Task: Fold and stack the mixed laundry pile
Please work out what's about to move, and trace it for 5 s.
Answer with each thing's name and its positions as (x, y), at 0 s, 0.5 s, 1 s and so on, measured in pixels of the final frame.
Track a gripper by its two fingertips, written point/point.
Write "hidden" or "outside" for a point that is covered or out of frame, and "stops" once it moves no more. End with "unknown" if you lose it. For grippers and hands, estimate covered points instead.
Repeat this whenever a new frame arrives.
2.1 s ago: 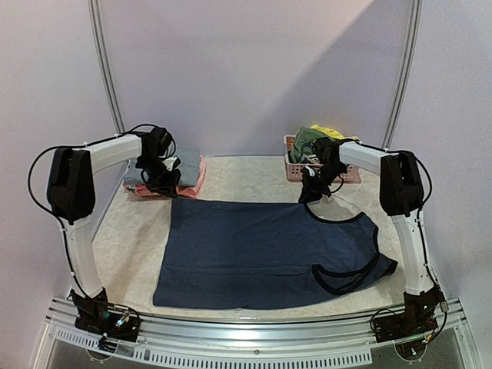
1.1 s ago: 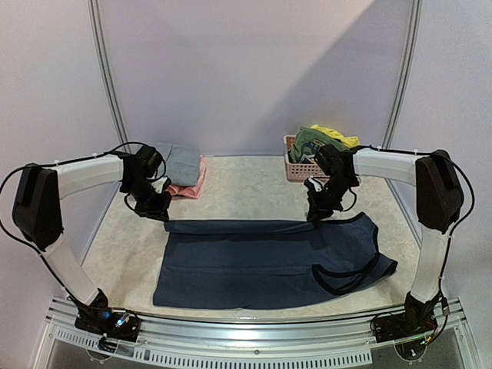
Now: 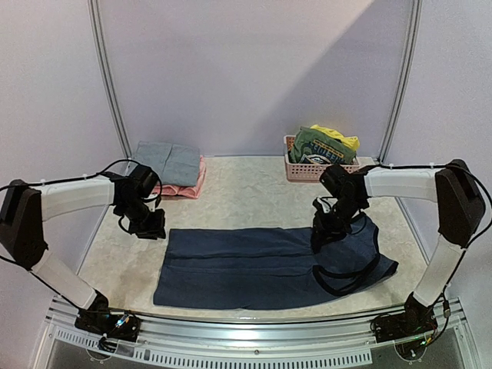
navy blue tank top: (268, 266) (268, 266) (268, 266) (270, 265) (266, 267) (266, 268) (266, 268) (266, 268) (266, 268) (263, 268) (238, 271)
robot's left gripper: (158, 238)/(165, 237) (175, 232)/(183, 232) (183, 248)/(190, 248) (181, 249)/(187, 250) (176, 251)/(182, 251) (177, 227)/(187, 228) (207, 222)/(216, 224) (215, 228)/(223, 230) (216, 230)/(224, 233) (209, 240)/(216, 243) (182, 255)/(189, 257)
robot's right gripper: (312, 242)/(322, 242) (303, 227)/(311, 229) (299, 241)/(305, 242) (310, 238)/(315, 238) (323, 230)/(331, 230) (334, 243)/(345, 244) (337, 281)/(348, 282) (325, 297)/(336, 297) (320, 287)/(331, 287) (315, 284)/(325, 283) (295, 270)/(305, 268)

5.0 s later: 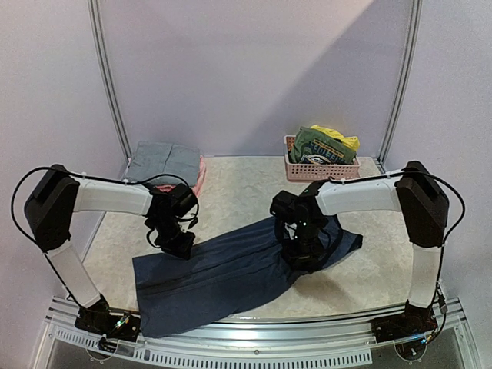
navy blue tank top: (237, 271) (212, 263) (228, 250) (239, 241) stops
robot's left gripper: (181, 256)/(188, 258) (165, 275)/(173, 275) (180, 282)/(188, 280) (222, 252)/(229, 249) (202, 236)/(211, 234) (161, 267)/(174, 266) (163, 280)/(175, 279) (170, 291)/(181, 291) (170, 300)/(181, 301) (177, 288)/(184, 289) (186, 296)/(187, 296)
robot's right gripper: (293, 268)/(303, 267) (255, 243)/(263, 241) (250, 202)/(257, 205) (260, 176)/(267, 182) (248, 173)/(259, 178) (257, 191)/(276, 193) (272, 264)/(295, 266) (269, 293)/(297, 296) (280, 304)/(307, 306) (287, 305)/(312, 306) (279, 309)/(299, 312)

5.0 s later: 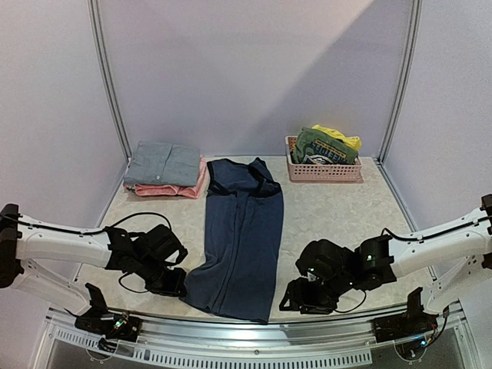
navy blue tank top: (240, 241) (240, 242) (239, 242) (242, 244) (245, 247) (249, 244) (251, 230) (250, 223) (249, 217) (249, 213) (249, 212)
robot's left gripper: (186, 295)/(186, 295) (191, 305)/(191, 305) (189, 306)/(189, 306) (186, 308)/(187, 309) (192, 311)/(192, 311) (204, 307)/(204, 307) (212, 260)/(212, 260) (212, 216)/(212, 216) (211, 203)/(211, 203) (211, 203)/(211, 203) (211, 207)/(211, 207)
robot's right gripper: (280, 309)/(300, 312) (266, 316)/(281, 320) (265, 319)/(272, 321) (280, 320)/(280, 320) (297, 320)/(297, 320) (298, 313)/(298, 313) (305, 265)/(305, 265) (289, 226)/(289, 226) (291, 214)/(291, 214) (288, 208)/(288, 208) (288, 207)/(288, 207)

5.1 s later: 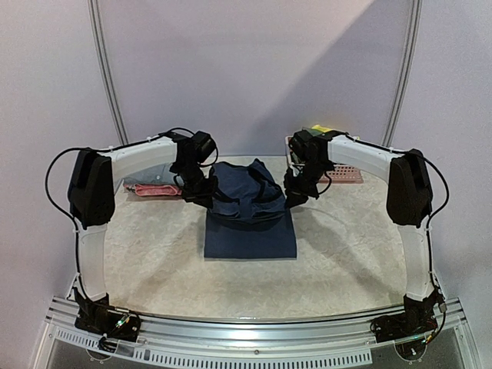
robot's left gripper: (211, 207)/(211, 207) (211, 210)/(211, 210) (207, 205)/(214, 203) (198, 187)/(214, 180) (193, 205)/(212, 202) (214, 220)/(228, 220) (218, 227)/(230, 227) (211, 232)/(224, 232) (196, 229)/(210, 232) (194, 248)/(208, 250) (203, 250)/(214, 251)
robot's right gripper: (287, 207)/(287, 207) (286, 208)/(287, 208) (283, 189)/(295, 195) (284, 171)/(301, 180) (274, 184)/(292, 189) (253, 212)/(257, 212) (242, 218)/(244, 219) (243, 209)/(246, 211) (243, 187)/(251, 191) (280, 209)/(295, 214) (294, 240)/(306, 245)

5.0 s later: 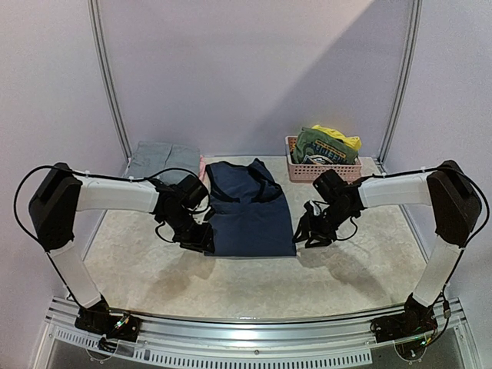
navy blue tank top: (248, 211) (248, 211) (248, 223) (248, 236) (249, 243) (251, 250) stops
robot's left gripper: (203, 251)/(214, 252) (207, 256)/(212, 257) (208, 264)/(208, 264) (199, 299)/(199, 299) (179, 288)/(194, 293) (174, 219)/(191, 220) (191, 201)/(203, 200) (197, 200)/(202, 199) (205, 198)/(205, 198) (219, 185)/(219, 185) (230, 198)/(230, 198)
robot's right gripper: (294, 241)/(306, 245) (289, 251)/(296, 254) (293, 261)/(293, 261) (300, 295)/(301, 295) (305, 302)/(313, 303) (309, 286)/(333, 285) (316, 276)/(342, 276) (326, 276)/(351, 278) stops

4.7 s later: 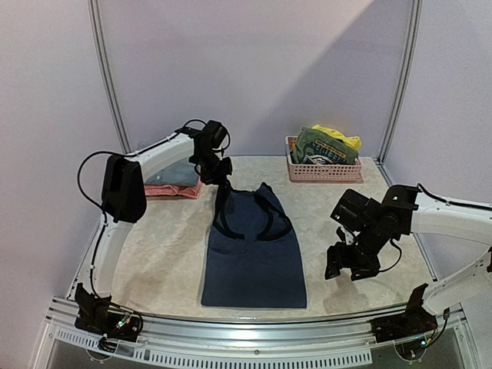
robot's left gripper: (227, 184)/(227, 184) (230, 197)/(233, 196) (233, 177)/(241, 174) (214, 198)/(224, 197) (190, 221)/(200, 221) (176, 277)/(185, 279) (185, 290)/(195, 291) (195, 297)/(204, 298) (201, 303)/(209, 306) (196, 295)/(208, 298) (202, 301)/(211, 304)
robot's right gripper: (326, 277)/(351, 278) (321, 273)/(347, 273) (307, 256)/(333, 257) (302, 263)/(326, 265) (305, 279)/(328, 282) (305, 302)/(321, 307) (300, 304)/(310, 307) (299, 304)/(303, 306) stops

